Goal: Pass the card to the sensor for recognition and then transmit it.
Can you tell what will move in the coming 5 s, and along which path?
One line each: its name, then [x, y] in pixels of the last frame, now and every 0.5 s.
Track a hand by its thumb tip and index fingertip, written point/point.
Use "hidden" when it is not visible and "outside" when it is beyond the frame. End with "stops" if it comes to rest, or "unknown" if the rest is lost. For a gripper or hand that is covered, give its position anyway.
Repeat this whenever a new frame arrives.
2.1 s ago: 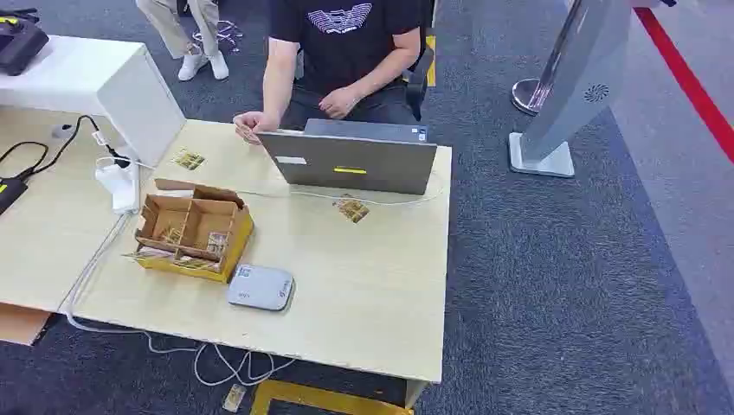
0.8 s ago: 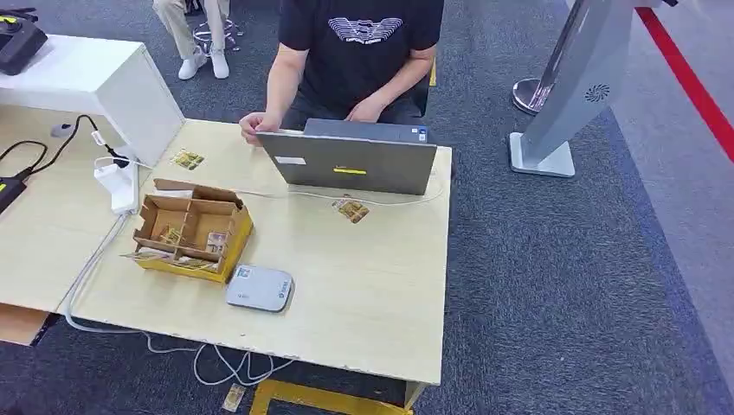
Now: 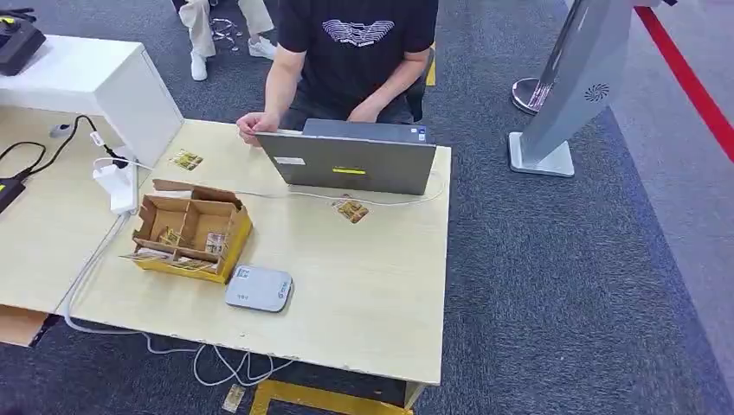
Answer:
small printed card: [251, 133] [250, 133] [251, 133] [247, 131] [239, 127] [197, 138] [156, 149] [163, 159] [170, 160] [169, 155] [179, 158]
robot hand: outside outside outside outside outside outside [148, 166]/[147, 91] [167, 175]/[168, 103] [173, 172]/[175, 121] [172, 160]/[174, 147] [180, 166]/[181, 150]
human hand on the left: [248, 130]/[240, 128] [247, 130]/[239, 128] [247, 129]/[239, 128] [243, 127]/[235, 126] [233, 123]/[226, 123] [191, 130]/[191, 132] [149, 137]/[155, 142] [153, 148]/[161, 151] [166, 151]/[173, 155] [189, 144]/[192, 151] [260, 119]/[252, 129]
human hand on the right: [352, 115]/[347, 123] [343, 115]/[339, 123] [341, 114]/[337, 122] stops

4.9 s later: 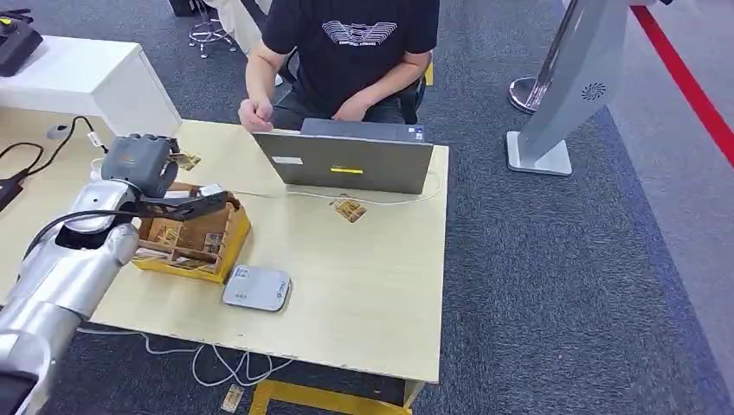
small printed card: [175, 156] [195, 165] [214, 175] [249, 207] [271, 241] [275, 269] [275, 279] [263, 278] [259, 276] [257, 274] [239, 263]
robot hand: [175, 164]/[177, 149] [196, 172]/[196, 156] [215, 182]/[216, 166] [250, 212]/[253, 199] [274, 245]/[277, 232] [278, 273]/[281, 260] [279, 282]/[283, 271] [267, 283]/[271, 271] [263, 281]/[266, 269] [259, 279]/[264, 267] [242, 269]/[244, 256]
human hand on the left: [259, 115]/[251, 124] [265, 136]/[255, 149] stops

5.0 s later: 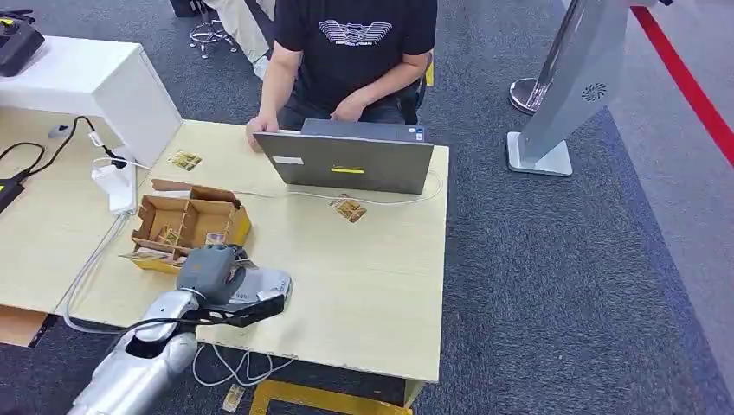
small printed card: [239, 263] [210, 227] [177, 194] [141, 163] [135, 137] [173, 118] [212, 111] [252, 146] [258, 154] stops
robot hand: [242, 269]/[244, 256] [211, 233]/[211, 220] [177, 201]/[176, 187] [143, 171]/[141, 157] [127, 158]/[124, 133] [140, 170]/[134, 120] [153, 181]/[146, 111] [163, 185]/[174, 116] [167, 167]/[204, 98] [166, 187]/[209, 118] [154, 230]/[203, 162]
human hand on the left: [265, 136]/[255, 149] [264, 136]/[255, 149] [228, 132]/[220, 149] [167, 126]/[161, 148] [143, 117]/[138, 140] [172, 106]/[167, 120] [206, 106]/[200, 113] [247, 140]/[242, 148] [251, 146]/[248, 155] stops

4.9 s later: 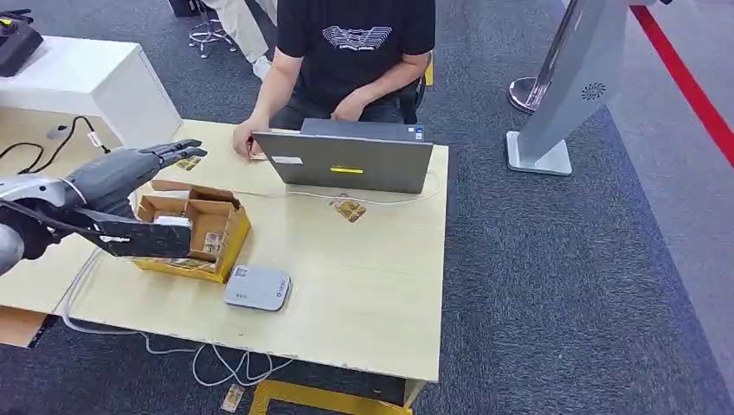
robot hand: [158, 220]/[206, 152] [135, 267]/[189, 201] [164, 314]/[195, 242] [187, 309]/[215, 239] [195, 307]/[220, 237] [191, 301]/[206, 233] [182, 299]/[193, 232] [176, 299]/[184, 233] [180, 303]/[186, 238] [183, 302]/[188, 247] [181, 285]/[184, 269]
human hand on the right: [335, 111]/[331, 118] [334, 111]/[330, 118] [328, 108]/[325, 116] [332, 103]/[328, 110] [332, 102]/[327, 109] [327, 99]/[322, 106] [325, 96]/[321, 103] stops

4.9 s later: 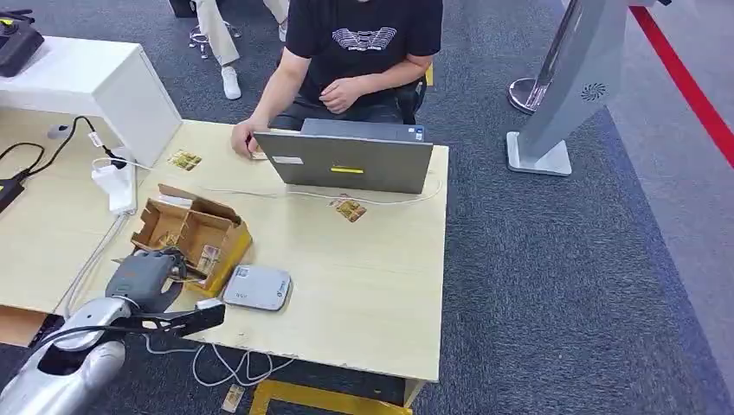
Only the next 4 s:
small printed card: hidden hidden hidden hidden hidden hidden [116, 162] [123, 155] [136, 133]
yellow cardboard box with dividers: [192, 241] [181, 251] [178, 253] [177, 245] stops
robot hand: [180, 284]/[183, 267] [183, 287]/[188, 275] [181, 285]/[187, 274] [164, 276]/[169, 259] [142, 236]/[143, 218] [121, 195]/[117, 176] [111, 167]/[104, 144] [118, 162]/[112, 137] [128, 167]/[119, 122]
human hand on the left: [250, 146]/[249, 157] [251, 146]/[249, 157] [250, 146]/[248, 157] [251, 144]/[244, 156] [242, 137]/[235, 149] [233, 129]/[227, 143] [171, 124]/[167, 142] [119, 135]/[118, 150] [133, 127]/[130, 136]
human hand on the right: [323, 91]/[320, 97] [324, 92]/[321, 98] [323, 92]/[320, 99] [322, 91]/[320, 97] [324, 94]/[321, 102] [325, 98]/[323, 107] [325, 103]/[323, 114] stops

